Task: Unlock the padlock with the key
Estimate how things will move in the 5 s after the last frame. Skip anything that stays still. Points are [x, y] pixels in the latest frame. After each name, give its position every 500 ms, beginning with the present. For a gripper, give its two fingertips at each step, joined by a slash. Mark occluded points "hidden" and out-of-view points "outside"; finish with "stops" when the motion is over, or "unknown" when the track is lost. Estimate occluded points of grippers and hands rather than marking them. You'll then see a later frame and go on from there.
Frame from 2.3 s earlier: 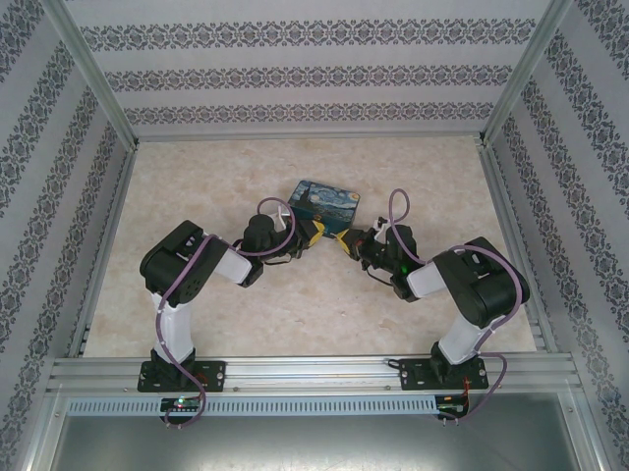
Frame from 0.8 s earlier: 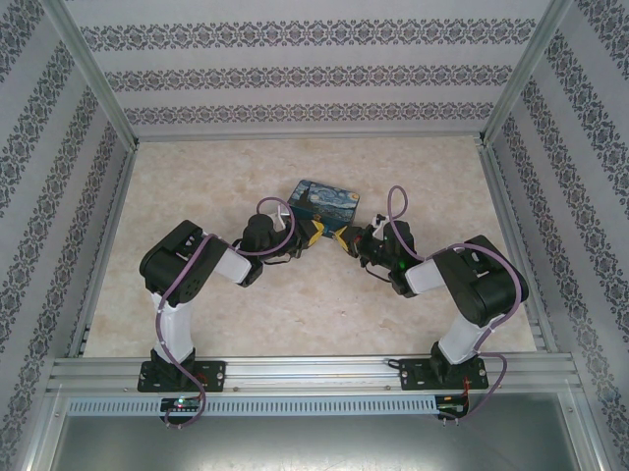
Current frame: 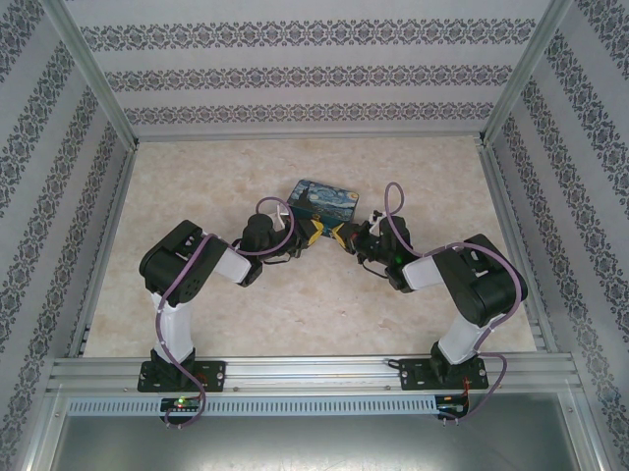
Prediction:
robot's right gripper: [334, 230]/[334, 231] [331, 226]/[331, 226] [331, 224]/[331, 224] [330, 223]/[331, 223] [328, 221]/[328, 221] [329, 221]/[329, 222] [329, 220]/[329, 221] [328, 219]/[328, 219] [326, 216]/[326, 216] [324, 211]/[326, 218] [329, 218]/[339, 233]

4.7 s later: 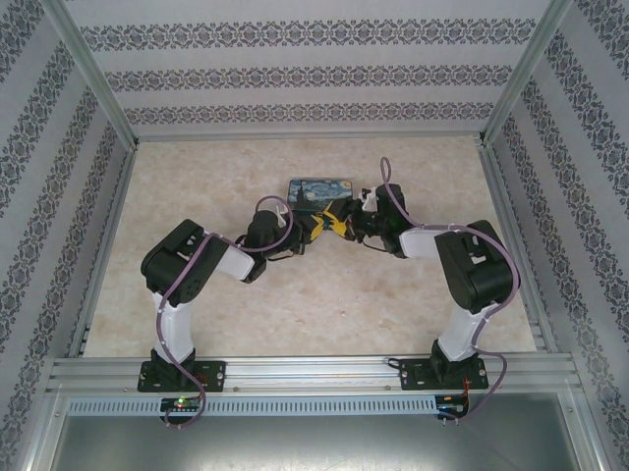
robot's right gripper: [325, 211]/[330, 222] [333, 227]/[346, 239] [327, 239]/[339, 236] [329, 249]/[338, 244] [331, 243]/[340, 238] [334, 240]/[335, 239] [326, 236]/[332, 234] [328, 235]/[337, 231] [332, 242]/[340, 237] [333, 239]/[338, 236] [330, 233]/[331, 233]

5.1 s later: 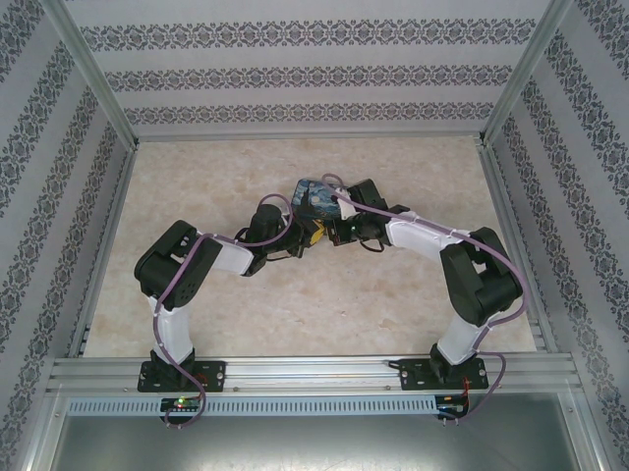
small silver key: [327, 234] [328, 235] hidden hidden hidden hidden hidden hidden [329, 247] [336, 239] [336, 238]
robot's left gripper: [323, 230]/[323, 230] [323, 230]/[323, 230] [324, 232]/[324, 232] [325, 232]/[325, 232] [325, 231]/[325, 231] [324, 229]/[324, 229] [323, 230]/[323, 230] [322, 234]/[322, 234] [318, 245]/[320, 240] [311, 249]/[320, 233] [298, 223]/[312, 203]
robot's right gripper: [330, 233]/[330, 233] [327, 231]/[333, 231] [327, 236]/[340, 232] [333, 242]/[344, 234] [333, 242]/[342, 235] [333, 234]/[336, 232] [331, 237]/[332, 236] [325, 235]/[340, 236] [326, 233]/[339, 238] [327, 205]/[339, 211] [333, 220]/[342, 224]

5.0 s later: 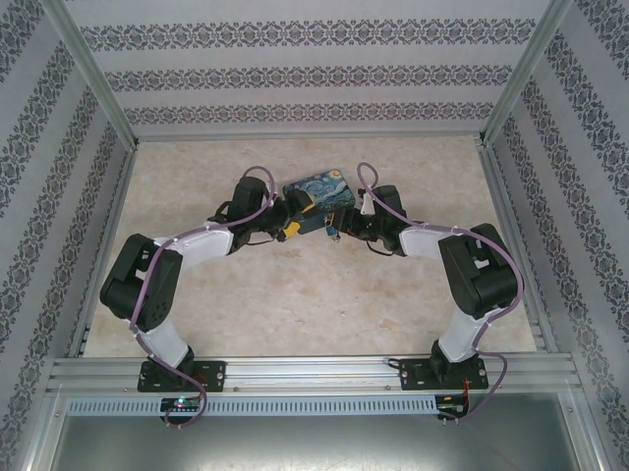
small teal padlock: [330, 229] [330, 229] [330, 229] [330, 231] [331, 231] [334, 232] [339, 229] [346, 218] [361, 212] [384, 229] [398, 240]
small silver key: [336, 238] [335, 238] [335, 238] [331, 241] [331, 241] [332, 241] [337, 238] [345, 227] [356, 222] [374, 235] [386, 245]
robot's left gripper: [299, 225]/[313, 204] [292, 217]/[306, 197] [292, 217]/[307, 197] [292, 216]/[308, 196] [278, 205]/[303, 193] [279, 217]/[308, 214] [284, 216]/[313, 217] [291, 214]/[318, 216] [292, 214]/[320, 215] [295, 214]/[325, 217] [286, 196]/[319, 195]
robot's right gripper: [333, 220]/[342, 224] [331, 227]/[338, 230] [329, 227]/[335, 229] [331, 229]/[332, 229] [333, 230]/[334, 230] [335, 230]/[336, 230] [342, 227]/[343, 227] [348, 214]/[348, 215] [362, 210]/[363, 210] [381, 229]/[381, 229] [403, 228]/[414, 243]

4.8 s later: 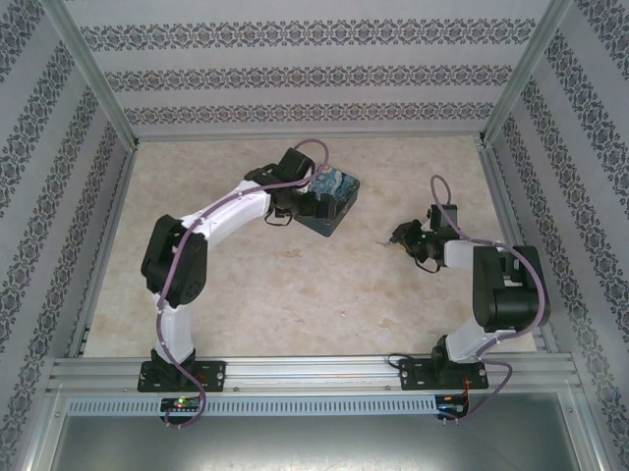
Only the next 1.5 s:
robot's left gripper: [296, 212]/[328, 212] [252, 191]/[286, 188] [190, 200]/[226, 198] [174, 215]/[209, 210]
robot's right gripper: [395, 234]/[400, 240] [414, 203]/[434, 226] [440, 196]/[472, 214] [431, 209]/[465, 219]

